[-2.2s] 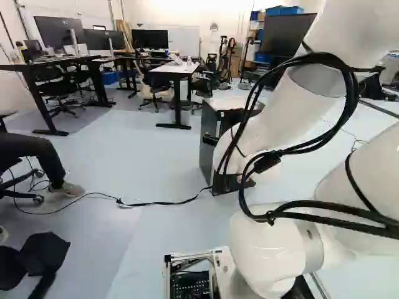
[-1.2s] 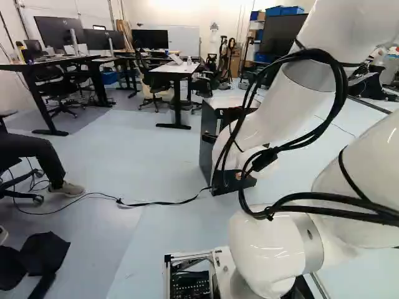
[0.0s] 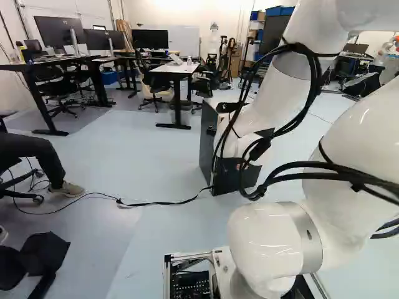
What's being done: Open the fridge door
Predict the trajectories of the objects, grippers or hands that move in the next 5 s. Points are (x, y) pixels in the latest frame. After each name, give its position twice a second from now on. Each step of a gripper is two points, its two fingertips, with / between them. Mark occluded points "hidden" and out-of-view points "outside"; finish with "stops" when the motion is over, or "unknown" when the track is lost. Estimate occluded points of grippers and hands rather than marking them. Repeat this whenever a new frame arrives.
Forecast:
robot gripper: (226, 130)/(254, 133) (226, 126)/(252, 129) (225, 121)/(249, 126) (224, 117)/(246, 123) (224, 114)/(241, 122) (224, 113)/(237, 122) (226, 115)/(236, 125) (228, 117)/(236, 128) (231, 120)/(236, 131) (233, 123)/(236, 134) (234, 126)/(236, 136)

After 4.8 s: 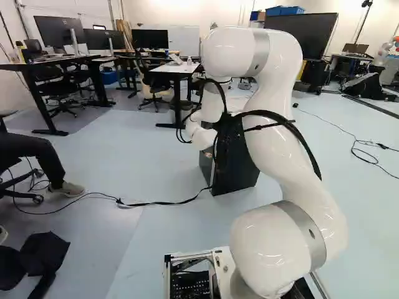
robot gripper: (234, 125)/(236, 136) (234, 126)/(236, 136) (234, 129)/(236, 137) (235, 131)/(236, 137) (236, 131)/(237, 136) (237, 132)/(237, 135) (239, 135)/(240, 137) (241, 136)/(242, 139) (240, 136)/(241, 139) stops

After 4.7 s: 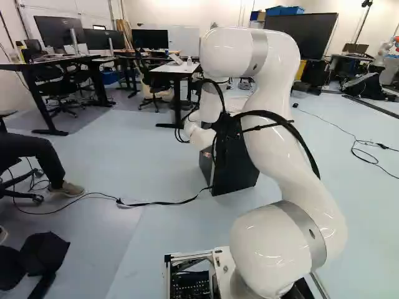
robot gripper: (239, 135)/(239, 138) (238, 134)/(239, 138) (238, 134)/(238, 138) (238, 134)/(238, 138) (238, 134)/(239, 138) (238, 135)/(239, 139) (240, 139)/(240, 142) (241, 142)/(242, 146) (241, 144)/(242, 148) (237, 141)/(237, 145) (234, 139)/(233, 142)

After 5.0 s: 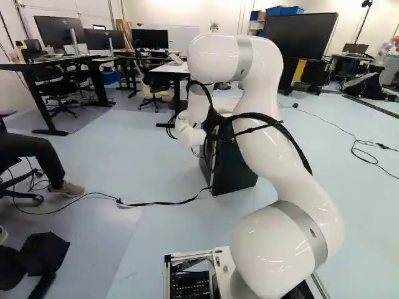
black mini fridge door: (243, 153) (243, 153) (243, 153) (244, 155) (249, 161) (255, 166) (260, 169) (261, 169) (260, 169) (267, 170) (274, 171)
long black cable: (115, 199) (115, 199) (115, 199) (116, 199) (117, 200) (119, 201) (120, 201) (120, 201) (120, 201) (124, 202) (128, 203)
robot gripper: (234, 139)/(233, 142) (234, 138)/(234, 141) (236, 138)/(235, 141) (241, 143)/(240, 146) (247, 156)/(246, 159) (252, 171)/(249, 174) (257, 168)/(255, 171) (259, 165)/(257, 168) (264, 161)/(261, 164) (272, 159)/(270, 162) (280, 156)/(278, 159)

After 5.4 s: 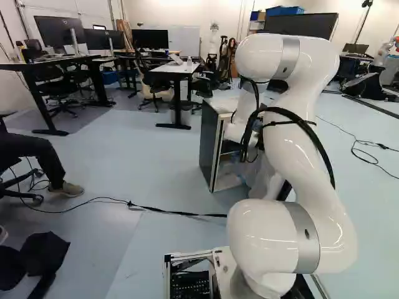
black mini fridge door: (279, 172) (286, 172) (290, 171) stops
long black cable: (130, 204) (136, 205) (141, 207) (144, 207) stops
robot gripper: (287, 153)/(285, 156) (296, 148)/(294, 151) (305, 143)/(303, 146) (308, 141)/(306, 144) (302, 142)/(300, 145) (294, 143)/(293, 146) (287, 144)/(285, 147) (280, 145)/(279, 148) (280, 144)/(278, 148) (279, 143)/(278, 147) (276, 141)/(276, 145)

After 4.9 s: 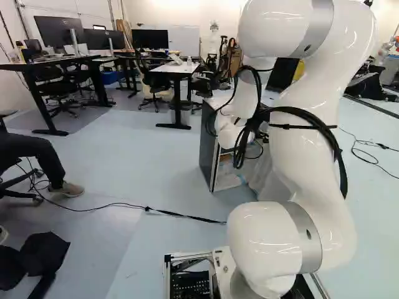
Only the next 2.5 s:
robot gripper: (277, 141)/(277, 146) (272, 139)/(273, 144) (264, 137)/(268, 142) (251, 136)/(260, 140) (239, 137)/(254, 140) (232, 140)/(251, 141)

